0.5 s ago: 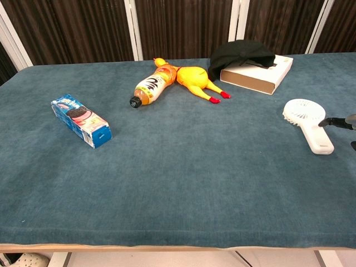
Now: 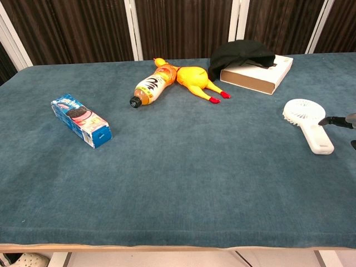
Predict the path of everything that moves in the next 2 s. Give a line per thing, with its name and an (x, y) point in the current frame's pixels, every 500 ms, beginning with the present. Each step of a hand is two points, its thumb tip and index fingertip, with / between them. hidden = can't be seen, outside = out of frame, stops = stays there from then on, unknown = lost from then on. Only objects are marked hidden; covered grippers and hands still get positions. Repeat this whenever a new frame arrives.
robot hand: (351, 142)/(319, 124) (347, 144)/(314, 125) (347, 141)/(314, 121) (352, 127)/(319, 107) outside

